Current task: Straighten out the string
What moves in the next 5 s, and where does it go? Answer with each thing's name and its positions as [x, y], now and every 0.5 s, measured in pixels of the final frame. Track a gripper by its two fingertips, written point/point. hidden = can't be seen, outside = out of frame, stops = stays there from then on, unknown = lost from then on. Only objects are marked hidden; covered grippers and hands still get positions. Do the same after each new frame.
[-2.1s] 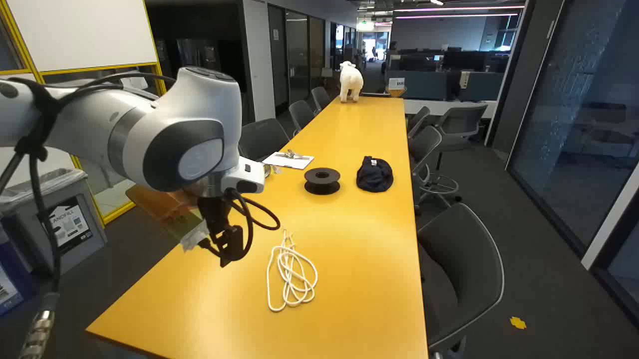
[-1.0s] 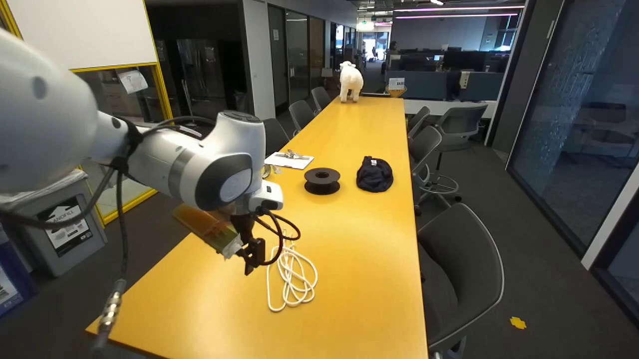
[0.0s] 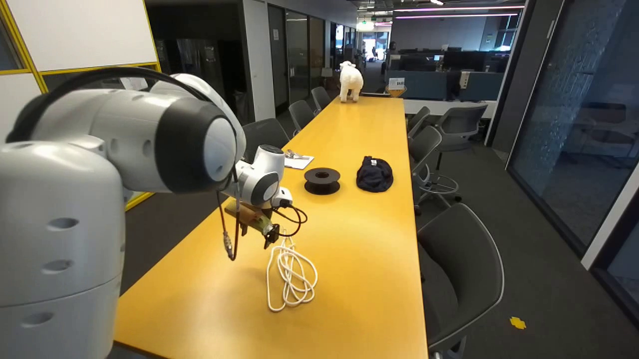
white string: [292, 275] [292, 275] [292, 275] [292, 275] [292, 275] [292, 275] [291, 275] [290, 275] [290, 272] [289, 264] [289, 249]
gripper: [266, 248]/[245, 236] [263, 249]/[244, 239] [272, 248]/[252, 240] [275, 247]/[255, 240] [277, 256]/[258, 248] [279, 253]/[259, 246] [277, 253]/[262, 247] [272, 252]/[268, 251] [271, 248]/[270, 248] [277, 212]/[276, 212] [285, 181]/[284, 181]

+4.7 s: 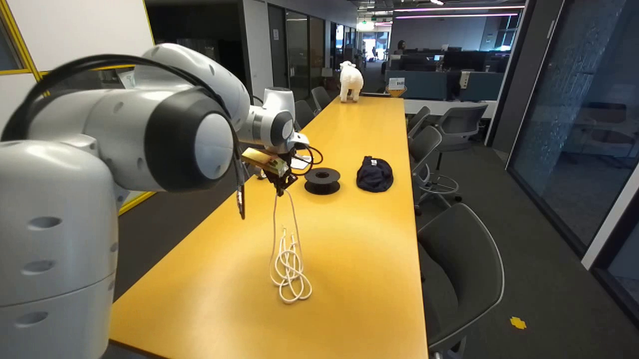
white string: [289, 257] [289, 241] [290, 234] [285, 259] [282, 274] [285, 273] [287, 274] [289, 281] [288, 287] [286, 290] [283, 289]
gripper: [281, 196]/[280, 195] [287, 170]/[287, 169] [283, 156]/[283, 155] [270, 150]/[270, 150] [273, 149]/[273, 149] [281, 147]/[281, 146] [296, 143]/[295, 143] [295, 164]/[295, 163] [290, 194]/[290, 194] [277, 200]/[277, 199] [259, 203]/[259, 202]

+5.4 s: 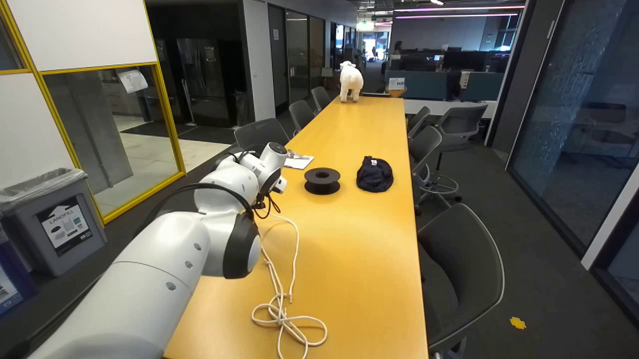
gripper: [251, 210]/[251, 209] [252, 219]/[247, 212] [265, 228]/[254, 214] [291, 225]/[277, 212] [306, 224]/[289, 215] [311, 232]/[293, 221] [313, 243]/[295, 231] [314, 259]/[295, 246] [305, 284]/[284, 269] [295, 325]/[276, 303] [305, 346]/[287, 318]

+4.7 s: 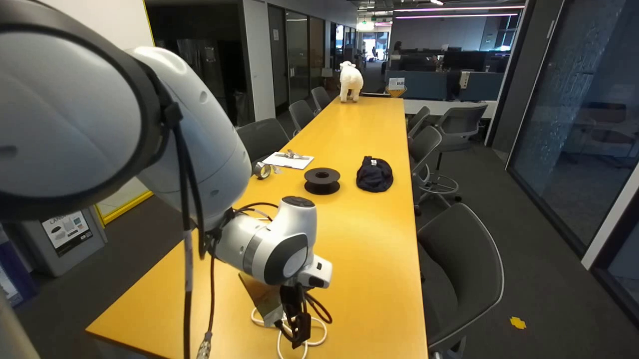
white string: [280, 288] [280, 288] [280, 288] [280, 288] [280, 288] [280, 288] [280, 288] [280, 288] [282, 288] [287, 288] [298, 286]
gripper: [296, 344]/[279, 318] [310, 345]/[292, 317] [320, 351]/[303, 323] [330, 358]/[313, 330] outside/[310, 334] outside/[311, 333] outside/[312, 333] [326, 351]/[314, 333] [321, 342]/[319, 340] [334, 327]/[332, 325] [352, 276]/[351, 275]

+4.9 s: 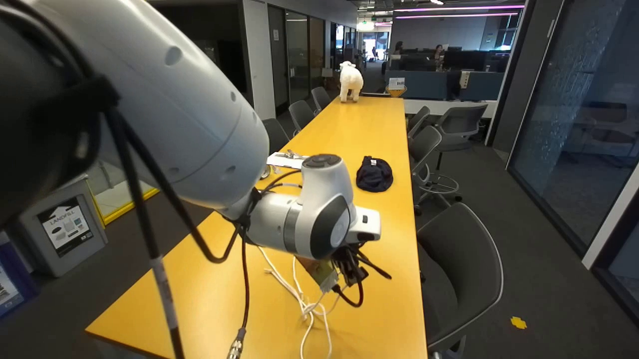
white string: [297, 288] [305, 275] [305, 273] [305, 272] [302, 270] [301, 269] [301, 268] [306, 264] [310, 266] stops
gripper: [352, 284]/[350, 283] [340, 216]/[339, 215] [339, 188]/[338, 187] [345, 199]/[344, 199] [329, 200]/[328, 200] [320, 204]/[320, 203] [325, 202]/[325, 201] [343, 200]/[343, 199] [356, 214]/[356, 213] [366, 220]/[366, 219] [364, 224]/[369, 216]

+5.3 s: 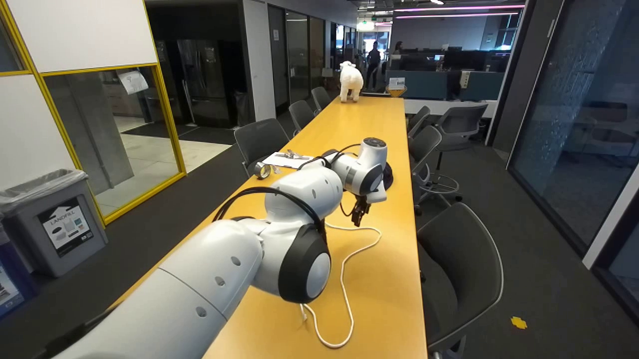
gripper: [358, 226]/[366, 214] [338, 228]/[341, 213] [327, 230]/[322, 215] [325, 236]/[313, 223] [321, 246]/[301, 235] [317, 265]/[293, 257] [312, 300]/[284, 295] [306, 321]/[276, 321] [311, 302]/[283, 303] [318, 292]/[291, 293] [319, 293]/[292, 293]

